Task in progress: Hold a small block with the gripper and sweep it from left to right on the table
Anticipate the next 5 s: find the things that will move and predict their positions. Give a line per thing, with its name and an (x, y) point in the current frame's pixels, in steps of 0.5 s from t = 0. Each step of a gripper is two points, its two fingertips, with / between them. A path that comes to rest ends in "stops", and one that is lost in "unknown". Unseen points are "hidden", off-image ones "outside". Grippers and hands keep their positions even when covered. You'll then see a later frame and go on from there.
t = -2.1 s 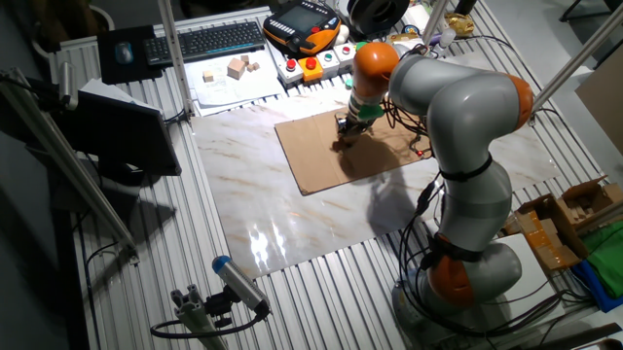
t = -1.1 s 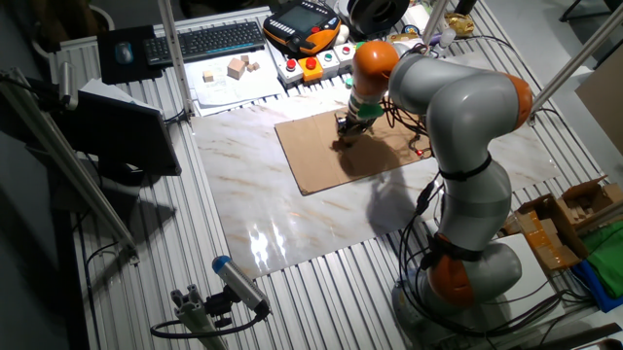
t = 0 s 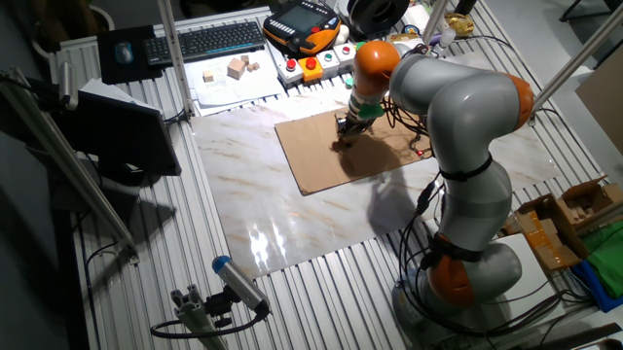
small wooden block: (351, 136) (349, 136) (348, 136) (345, 136) (344, 136) (342, 137) (339, 137) (336, 138) (335, 138) stops
gripper: (342, 133)/(356, 131) (341, 134)/(354, 131) (339, 134)/(353, 131) (337, 134)/(351, 131) (335, 134)/(349, 131) (333, 135)/(347, 132) (331, 135)/(344, 132) (328, 136)/(341, 133) (326, 137)/(339, 134) stops

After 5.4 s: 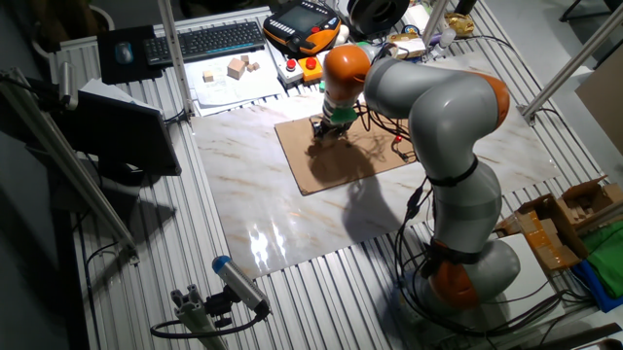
small wooden block: (329, 139) (327, 139) (324, 140) (322, 141) (320, 141) (318, 142) (315, 143) (313, 144) (311, 145) stops
gripper: (320, 138)/(334, 135) (317, 138)/(331, 136) (315, 140)/(329, 137) (314, 140)/(328, 137) (312, 140)/(326, 138) (311, 141)/(325, 138) (308, 142)/(322, 140) (305, 144)/(319, 141) (303, 144)/(318, 142) (301, 146)/(315, 144) (298, 147)/(312, 145)

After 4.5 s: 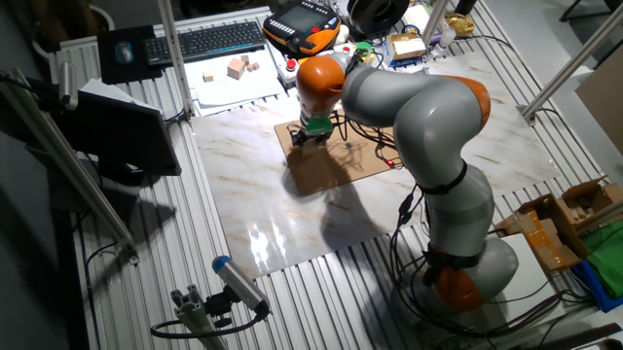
gripper: (301, 145)/(316, 143) (298, 147)/(313, 145) (296, 149)/(311, 147) (296, 149)/(310, 148) (296, 149)/(310, 147) (292, 148)/(314, 146) (295, 143)/(317, 141) (306, 133)/(324, 132) (321, 127)/(330, 126) (332, 126)/(332, 126) (340, 124)/(340, 124)

